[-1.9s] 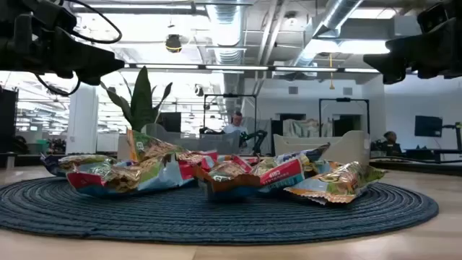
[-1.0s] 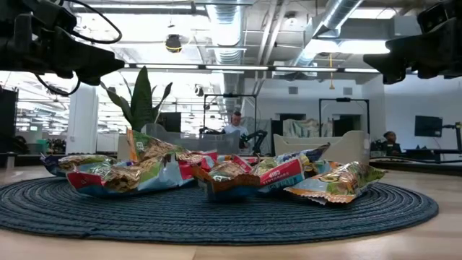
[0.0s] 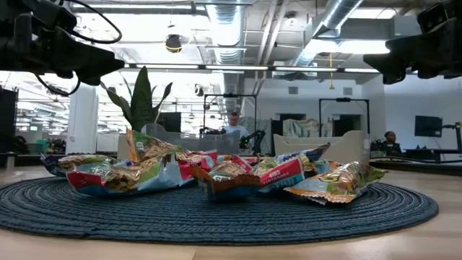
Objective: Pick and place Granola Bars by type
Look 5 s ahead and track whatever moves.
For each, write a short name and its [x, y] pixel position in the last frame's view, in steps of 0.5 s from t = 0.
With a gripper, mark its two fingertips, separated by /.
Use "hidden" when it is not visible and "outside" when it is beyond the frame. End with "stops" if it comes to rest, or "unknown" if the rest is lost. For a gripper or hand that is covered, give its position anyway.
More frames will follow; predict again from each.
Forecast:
robot's left gripper: [123, 64]/[114, 58] [123, 64]/[114, 58] [123, 64]/[114, 58] [123, 64]/[114, 58] [123, 63]/[113, 57] [123, 63]/[113, 56] [124, 61]/[114, 53] [123, 43]/[114, 38] [121, 29]/[111, 21] [129, 12]/[118, 3] [152, 36]/[137, 26]
robot's right gripper: [385, 49]/[364, 59] [385, 49]/[364, 60] [385, 49]/[364, 60] [385, 49]/[364, 60] [385, 49]/[364, 59] [385, 44]/[364, 55] [387, 12]/[367, 26] [381, 4]/[364, 17] outside/[320, 1] [279, 26]/[278, 36] [272, 63]/[273, 72]

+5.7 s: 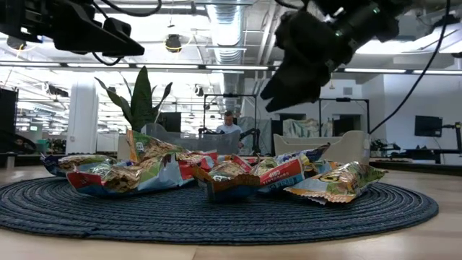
granola bar with dark blue ends: [296, 159] [296, 159] [296, 159] [297, 160] [298, 161] [296, 151] [294, 140] [294, 129] [301, 127] [309, 124] [315, 121]
robot's left gripper: [145, 49]/[129, 46] [145, 55]/[130, 51] [142, 61]/[128, 57] [143, 60]/[128, 56] [143, 60]/[128, 56] [142, 61]/[128, 57] [142, 62]/[127, 58] [142, 64]/[127, 61] stops
robot's right gripper: [263, 101]/[267, 112] [269, 144]/[278, 143] [277, 145]/[287, 145] [283, 160]/[292, 159] [284, 159]/[290, 159] [283, 158]/[284, 158] [280, 149]/[280, 149] [287, 115]/[287, 115] [285, 110]/[285, 110] [312, 107]/[312, 107] [321, 113]/[322, 110]

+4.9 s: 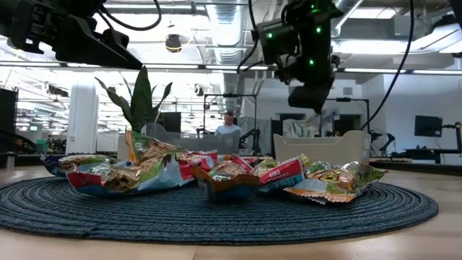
granola bar with orange ends: [160, 151] [160, 151] [160, 151] [160, 151] [160, 151] [160, 151] [158, 155] [164, 154] [186, 131] [192, 112] hidden
granola bar with dark blue ends: [87, 165] [87, 165] [87, 165] [87, 165] [87, 165] [87, 165] [90, 165] [94, 165] stops
robot's left gripper: [142, 64]/[128, 62] [142, 64]/[128, 62] [132, 95]/[116, 93] [151, 108]/[132, 110] [177, 123]/[157, 126] [174, 127]/[162, 124] [161, 156]/[149, 157] [145, 161]/[143, 161] [158, 149]/[158, 149] [191, 101]/[191, 101] [177, 118]/[176, 121]
robot's right gripper: [319, 112]/[319, 110] [310, 110]/[314, 98] [295, 95]/[296, 81] [320, 107]/[314, 90] [318, 106]/[314, 90] [321, 110]/[319, 94] stops

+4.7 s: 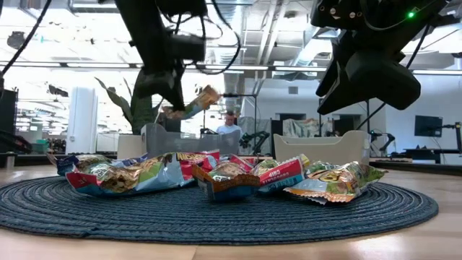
granola bar with red ends: [227, 163] [227, 163] [227, 163] [227, 163] [227, 163] [226, 160] [220, 143] [169, 79] [48, 38] hidden hidden
robot's left gripper: [182, 110]/[182, 110] [177, 119]/[176, 124] [207, 110]/[200, 113] [234, 132]/[229, 138] [230, 161]/[224, 166] [227, 164]/[224, 167] [239, 148]/[239, 148] [173, 74]/[173, 74] outside outside outside
robot's right gripper: [321, 112]/[319, 96] [319, 113]/[318, 97] [318, 113]/[316, 97] [317, 114]/[316, 98] [317, 114]/[315, 98] [317, 114]/[315, 98] [317, 114]/[315, 98] [322, 123]/[320, 106] [304, 125]/[302, 108] [302, 125]/[299, 108] [298, 125]/[295, 108]

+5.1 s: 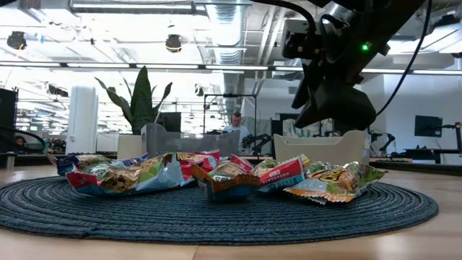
granola bar with orange ends: hidden hidden hidden hidden hidden hidden [218, 167] [218, 166] [198, 115] [197, 105] [201, 108]
robot's left gripper: outside outside [104, 5]/[102, 14] [107, 6]/[106, 16] [118, 15]/[118, 25] stops
robot's right gripper: [298, 126]/[294, 109] [276, 130]/[266, 113] [242, 124]/[231, 115] [224, 115]/[214, 113] [218, 112]/[209, 110] [219, 151]/[209, 148] [217, 164]/[212, 161] [214, 162]/[214, 162] [202, 108]/[202, 108] [199, 103]/[199, 103] [201, 105]/[201, 105]

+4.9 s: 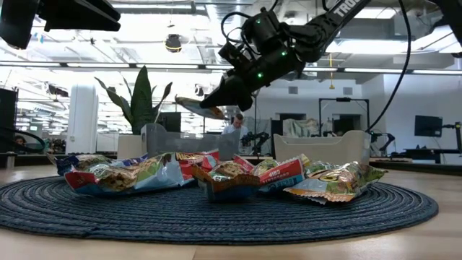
robot's left gripper: [119, 19]/[118, 28] [119, 19]/[118, 28] [118, 19]/[118, 29] [121, 14]/[121, 23] [140, 47]/[142, 54] [182, 64]/[170, 57] [181, 131]/[174, 123] [184, 148]/[176, 137] [167, 169]/[157, 166] [166, 169]/[158, 168] [161, 170]/[161, 170]
robot's right gripper: [201, 105]/[201, 105] [202, 105]/[202, 104] [199, 105]/[201, 101] [217, 88]/[212, 86] [299, 141]/[291, 138] [320, 114]/[316, 111] [345, 65]/[340, 65] [343, 61]/[337, 60] stops

